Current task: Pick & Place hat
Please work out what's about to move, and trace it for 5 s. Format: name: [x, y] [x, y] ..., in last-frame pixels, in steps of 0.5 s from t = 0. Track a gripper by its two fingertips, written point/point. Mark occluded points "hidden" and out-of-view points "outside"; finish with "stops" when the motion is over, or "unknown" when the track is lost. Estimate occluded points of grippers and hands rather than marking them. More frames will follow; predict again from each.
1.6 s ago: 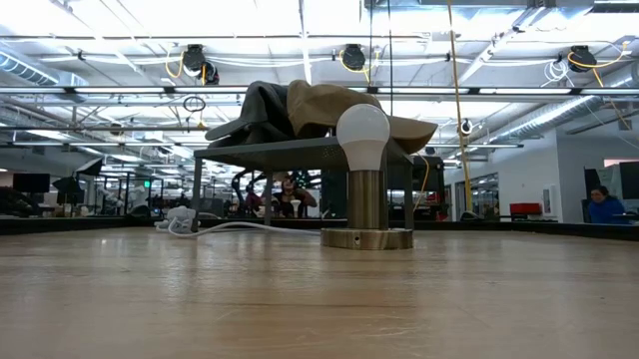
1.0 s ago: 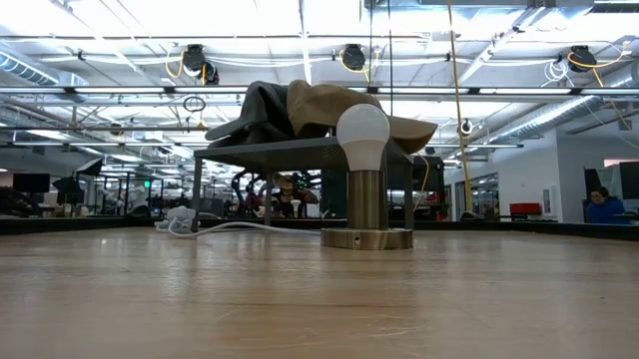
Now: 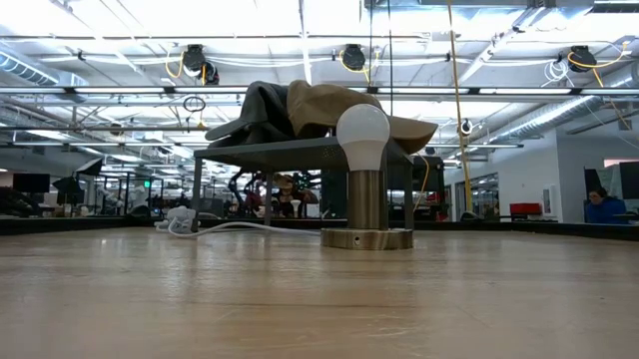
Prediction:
tan baseball cap: hidden hidden hidden hidden [355, 8] [349, 32] [368, 38] [372, 37] [362, 47] [349, 73] [352, 93]
robot's left gripper: outside outside outside outside outside outside outside outside outside [342, 34]/[346, 28] [321, 85]/[328, 81]

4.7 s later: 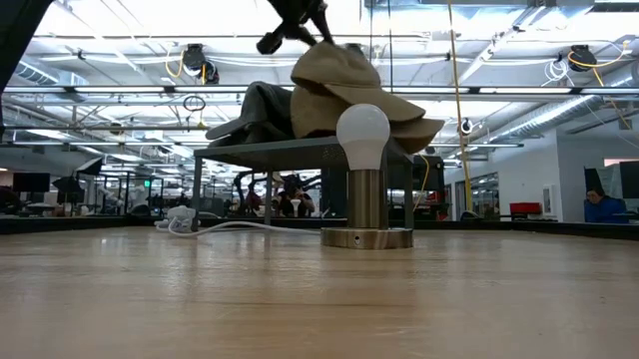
tan baseball cap: [348, 82] [354, 101] [354, 96] stops
robot's left gripper: [332, 51]/[337, 46] [326, 103]/[338, 95] [305, 86]/[324, 72] [273, 34]/[292, 12] outside outside outside [171, 12]/outside [168, 59]/[141, 35] [162, 53]/[134, 26] [154, 55]/[127, 32]
robot's right gripper: outside outside outside outside outside outside outside/[459, 35] [518, 35]/[488, 68] [523, 36]/[493, 65] [525, 49]/[501, 74] [532, 60]/[508, 87]

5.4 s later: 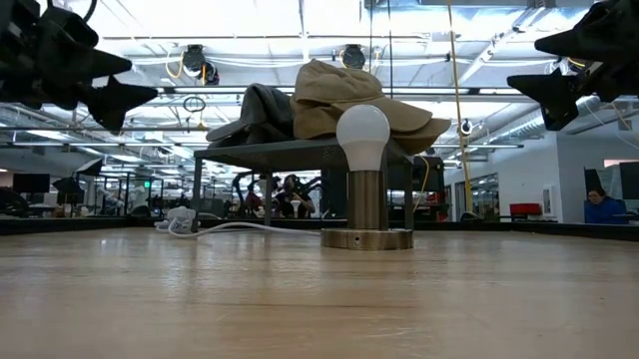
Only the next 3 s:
robot's left gripper: [155, 92]/[127, 65] [157, 106]/[131, 78] stops

